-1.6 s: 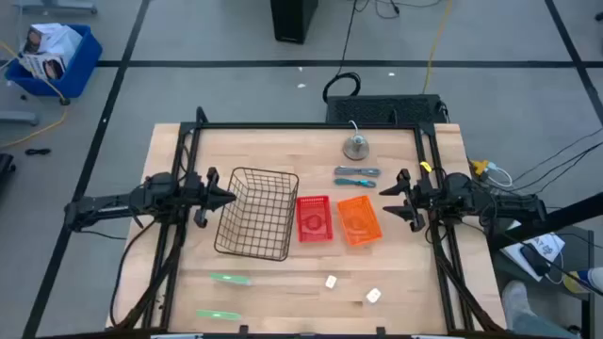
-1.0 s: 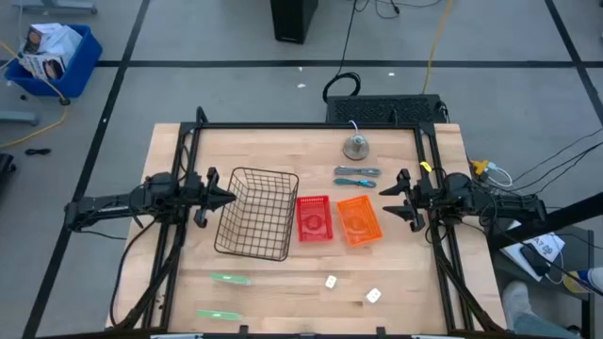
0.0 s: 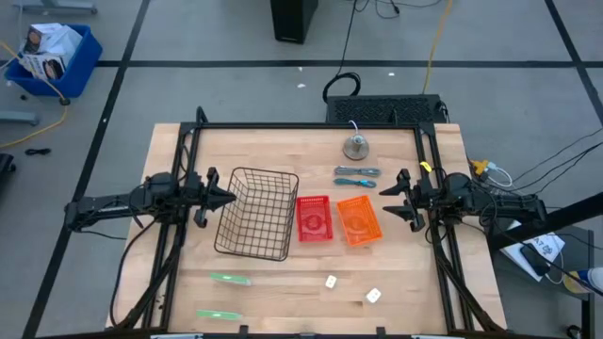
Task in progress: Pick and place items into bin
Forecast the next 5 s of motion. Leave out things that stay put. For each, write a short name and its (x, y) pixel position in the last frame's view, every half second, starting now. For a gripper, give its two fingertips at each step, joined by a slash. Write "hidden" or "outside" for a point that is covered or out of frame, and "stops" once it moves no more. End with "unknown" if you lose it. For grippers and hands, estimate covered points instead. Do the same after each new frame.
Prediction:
robot's left gripper: (237, 198)/(236, 199) (237, 198)/(236, 199) (237, 198)/(236, 199) (237, 198)/(236, 199) (237, 198)/(236, 199) (235, 195)/(234, 197) (226, 199)/(225, 200) (222, 210)/(220, 211) (226, 218)/(225, 219) (232, 239)/(231, 241) (217, 267)/(216, 269)
robot's right gripper: (381, 210)/(377, 197) (381, 210)/(377, 197) (382, 209)/(378, 196) (399, 193)/(392, 181) (380, 189)/(377, 181) (362, 209)/(361, 198) (329, 218)/(330, 213) (299, 252)/(299, 252) (289, 262)/(289, 262) (290, 274)/(290, 274) (263, 293)/(263, 293)

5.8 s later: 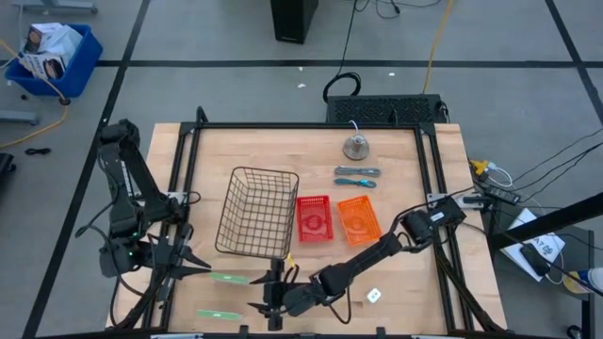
green and white packet: (231, 279) (230, 278) (230, 279) (230, 279) (231, 279) (231, 280) (232, 284) (234, 287) (240, 287) (244, 293) (247, 289)
robot's left gripper: (213, 268)/(212, 271) (209, 279)/(208, 281) (220, 283)/(217, 290) (220, 281)/(216, 296) (222, 271)/(219, 284) (221, 266)/(220, 279) (220, 270)/(219, 276) (224, 279)/(223, 282) (229, 278)/(228, 282) (231, 283)/(230, 287) (234, 280)/(233, 284)
robot's right gripper: (248, 302)/(250, 283) (245, 304)/(247, 286) (249, 319)/(249, 299) (250, 319)/(250, 299) (249, 319)/(250, 299) (249, 319)/(249, 299) (249, 318)/(249, 298) (249, 317)/(249, 298) (260, 287)/(266, 269) (257, 294)/(262, 276) (255, 291)/(260, 274)

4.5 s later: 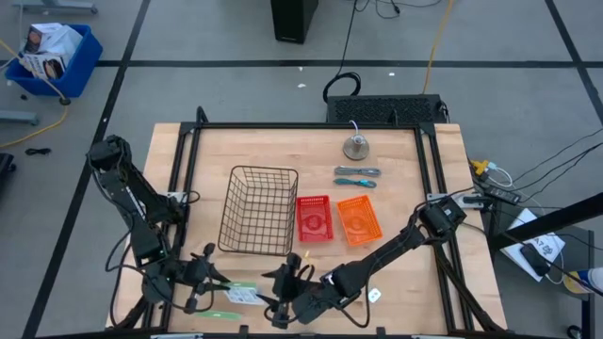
green and white packet: (244, 293) (247, 289) (248, 286) (271, 265) (301, 244) (334, 225) (352, 218) (356, 219) (361, 219) stops
robot's right gripper: (257, 294)/(262, 276) (255, 291)/(260, 274) (257, 287)/(257, 285) (282, 273)/(283, 270) (307, 253)/(309, 251) (340, 228)/(341, 226) (358, 218)/(358, 216) (359, 219)/(360, 216) (361, 222)/(362, 212) (364, 231)/(365, 218) (348, 247)/(351, 231)

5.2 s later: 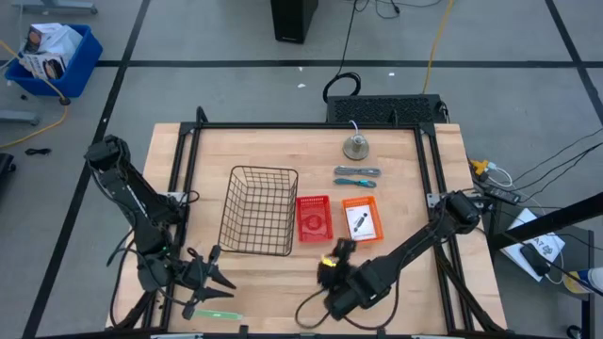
green and white packet: (219, 315) (219, 315) (219, 315) (219, 315) (220, 311) (227, 307) (243, 299) (261, 288) (269, 282) (272, 282) (287, 281)
robot's left gripper: (237, 289)/(234, 296) (226, 300)/(223, 306) (218, 301)/(210, 318) (218, 303)/(211, 321) (220, 301)/(215, 318) (224, 306)/(224, 309) (244, 297)/(243, 300) (259, 285)/(258, 288) (268, 279)/(267, 282) (270, 279)/(269, 283) (267, 288)/(264, 297)
robot's right gripper: (324, 271)/(327, 254) (294, 304)/(295, 284) (294, 300)/(296, 280) (293, 296)/(295, 276) (293, 295)/(295, 276) (293, 296)/(295, 276) (288, 292)/(291, 273) (283, 288)/(286, 271) (280, 286)/(283, 269) (280, 280)/(281, 273) (291, 291)/(291, 288)

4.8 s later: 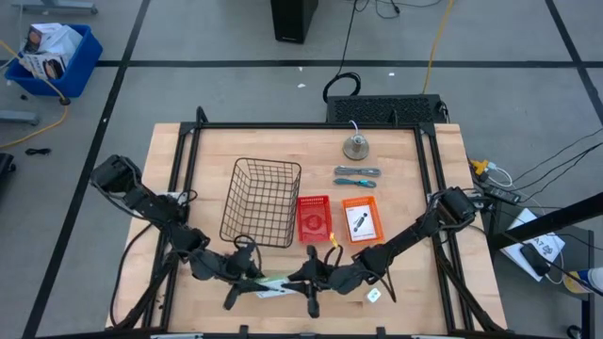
green and white packet: (275, 285) (304, 274) (330, 239) (348, 215) (362, 210) (366, 213) stops
robot's left gripper: (269, 284)/(267, 291) (267, 290)/(263, 300) stops
robot's right gripper: (283, 287)/(283, 284) (316, 278)/(316, 275) (338, 245)/(338, 243) (354, 218)/(355, 216) (364, 212)/(365, 209) (363, 221)/(365, 215) (349, 243)/(353, 228) (326, 280)/(327, 264) (331, 287)/(332, 273) (326, 318)/(322, 303) (322, 303)/(320, 288)

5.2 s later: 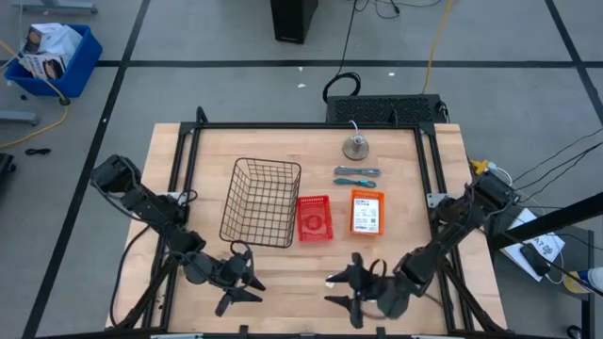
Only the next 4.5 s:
small white eraser: (331, 282) (331, 282) (331, 282) (331, 282) (327, 281) (327, 281) (326, 281) (325, 282) (321, 274) (308, 229)
robot's right gripper: (324, 298)/(326, 283) (324, 294)/(328, 279) (329, 293)/(333, 282) (332, 290)/(337, 280) (328, 290)/(332, 280) (327, 289)/(331, 276) (322, 288)/(326, 271) (323, 286)/(325, 276) (316, 276)/(318, 266) (304, 232)/(309, 223)

